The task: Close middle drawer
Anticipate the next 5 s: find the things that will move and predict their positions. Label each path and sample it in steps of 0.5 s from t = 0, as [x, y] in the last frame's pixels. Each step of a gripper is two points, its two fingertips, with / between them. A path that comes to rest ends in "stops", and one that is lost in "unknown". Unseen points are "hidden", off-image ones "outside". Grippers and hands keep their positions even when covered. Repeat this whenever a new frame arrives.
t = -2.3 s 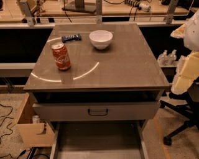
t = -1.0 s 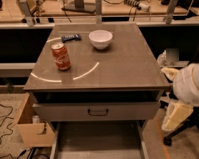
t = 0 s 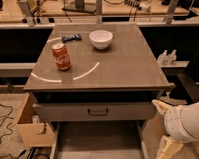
robot gripper: [152, 101]/[159, 158] [149, 112]/[155, 158] [145, 133]/[150, 158] [139, 146]/[144, 158] [136, 151]/[141, 158] [134, 152]/[138, 158] [129, 153]/[134, 158] [126, 157]/[131, 158] outside outside outside

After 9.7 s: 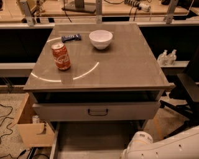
robot gripper: [121, 154]/[126, 158] [120, 149]/[124, 155] [122, 148]/[125, 155] [126, 151]/[128, 157] [127, 152]/[129, 158] [127, 152]/[129, 157] [126, 151]/[128, 157] [122, 148]/[124, 154] [119, 145]/[121, 151] [122, 150]/[124, 156] outside

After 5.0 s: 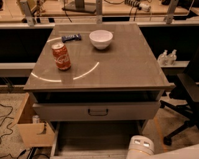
gray drawer with black handle: [99, 140] [99, 140] [99, 140] [99, 140] [99, 140] [99, 140] [99, 139] [99, 138] [99, 137] [99, 136] [99, 135]
robot gripper: outside outside outside outside outside outside [124, 155]/[126, 158] [122, 148]/[124, 152] [120, 144]/[122, 148] [119, 141]/[120, 145] [117, 140]/[119, 145]

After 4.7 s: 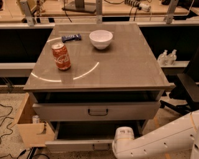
robot gripper: [118, 140]/[120, 144] [117, 140]/[118, 145] [115, 141]/[117, 145] [114, 144]/[116, 149] outside outside outside outside outside [115, 146]/[117, 150] [114, 144]/[115, 148]

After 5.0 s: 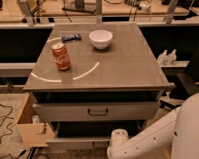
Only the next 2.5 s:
gray drawer with black handle: [99, 134] [99, 134] [98, 132] [98, 130] [98, 128] [98, 128]
robot gripper: [114, 144]/[115, 148] [115, 140]/[116, 143] [116, 135]/[118, 138] [118, 130]/[120, 134] [120, 128]/[121, 131] [120, 128]/[121, 131]

